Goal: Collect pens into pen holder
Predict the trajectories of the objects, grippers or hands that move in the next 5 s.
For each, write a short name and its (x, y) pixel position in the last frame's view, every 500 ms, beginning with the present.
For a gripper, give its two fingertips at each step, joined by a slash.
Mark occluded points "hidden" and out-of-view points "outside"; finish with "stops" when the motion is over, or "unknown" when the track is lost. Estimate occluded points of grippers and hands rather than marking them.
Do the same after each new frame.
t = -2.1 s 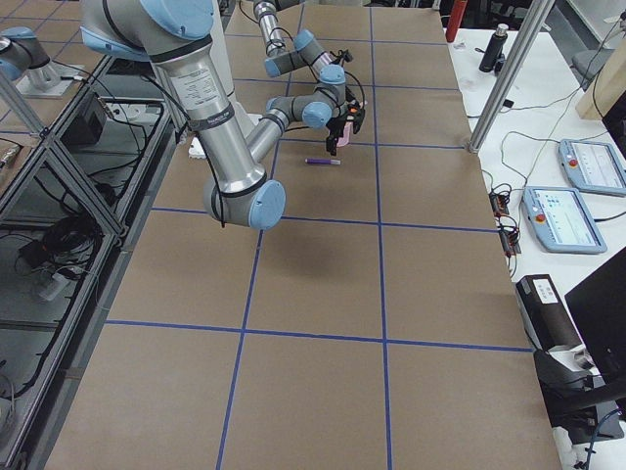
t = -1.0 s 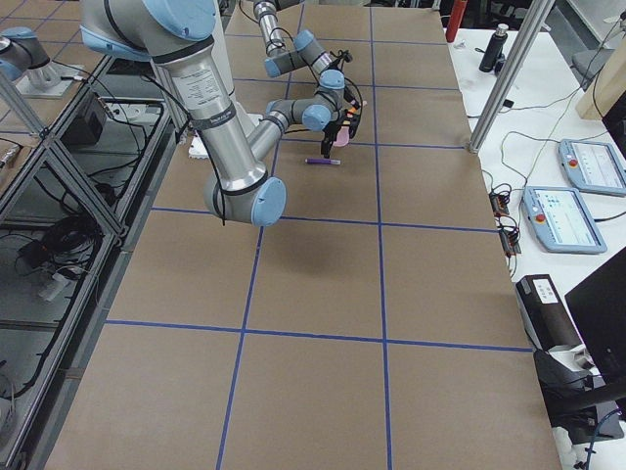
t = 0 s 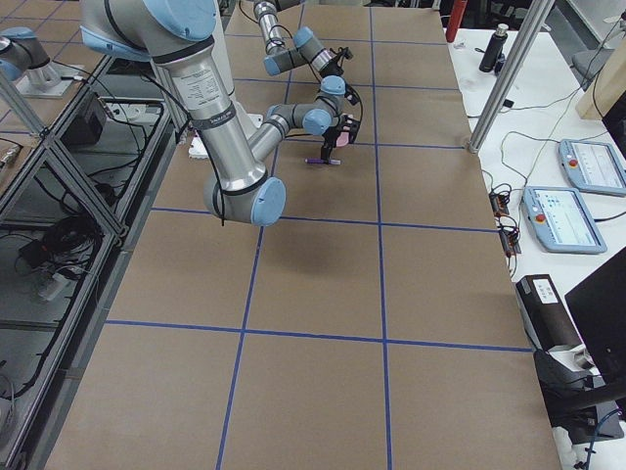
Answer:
purple pen: (323, 162) (323, 162) (323, 162) (323, 162) (323, 162) (323, 162) (323, 162) (323, 161) (327, 154) (335, 136) (349, 114)
robot's left gripper: (358, 104)/(356, 106) (370, 88)/(368, 91) (379, 69)/(379, 73) (380, 67)/(381, 72) (381, 66)/(381, 71) (381, 66)/(381, 71) (381, 67)/(381, 72) (381, 67)/(382, 72) (381, 67)/(381, 72) (382, 66)/(383, 72) (386, 63)/(387, 71)
robot's right gripper: (333, 148)/(326, 164) (333, 151)/(327, 165) (333, 152)/(328, 166) (333, 155)/(330, 168) (333, 158)/(331, 169) (333, 158)/(331, 168) (333, 159)/(331, 168) (333, 160)/(333, 163) (336, 156)/(335, 158) (343, 141)/(343, 144) (358, 112)/(358, 116)

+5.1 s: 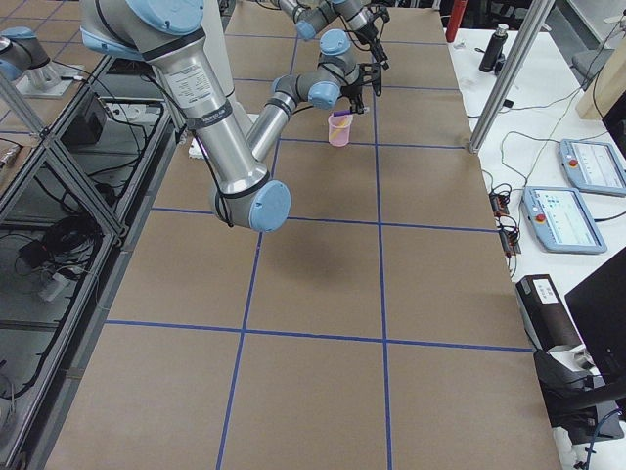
purple pen: (351, 111) (351, 109) (350, 108) (349, 108) (346, 114) (343, 119) (341, 120) (340, 122) (338, 123) hidden hidden
robot's left gripper: (386, 63)/(387, 70) (387, 62)/(388, 70) (386, 62)/(387, 70) (385, 62)/(387, 70) (385, 63)/(387, 71) (385, 63)/(387, 71) (385, 64)/(387, 72) (387, 57)/(387, 67) (390, 26)/(385, 41) (381, 4)/(376, 17) outside/(370, 11)
robot's right gripper: (361, 109)/(361, 113) (363, 93)/(364, 97) (356, 97)/(357, 101) (357, 101)/(358, 105) (353, 104)/(354, 107) (349, 103)/(350, 107) (346, 90)/(351, 106) (357, 88)/(363, 106) (375, 118)/(385, 135) (383, 185)/(400, 204) (376, 262)/(389, 291)

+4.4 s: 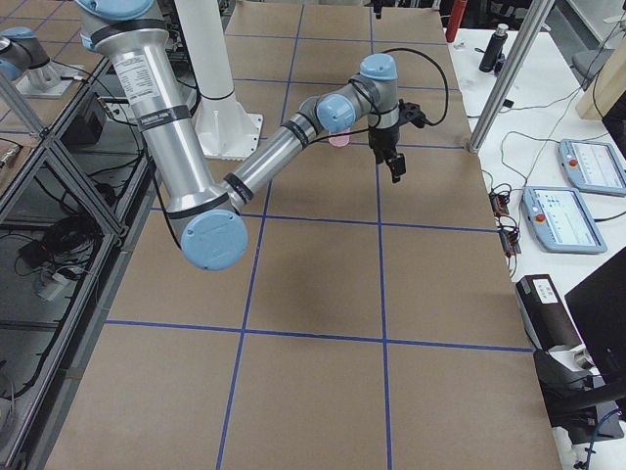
robot's left gripper: (384, 7)/(378, 21) outside/(371, 11) (369, 1)/(367, 12) outside/(361, 9) outside/(357, 1) outside/(355, 1) stops
robot's right gripper: (381, 167)/(396, 184) (379, 245)/(395, 272) (371, 286)/(380, 318) (364, 300)/(370, 334) (358, 302)/(361, 337) (354, 304)/(356, 340) (354, 303)/(355, 339) (346, 299)/(349, 335) (345, 297)/(348, 332) stops

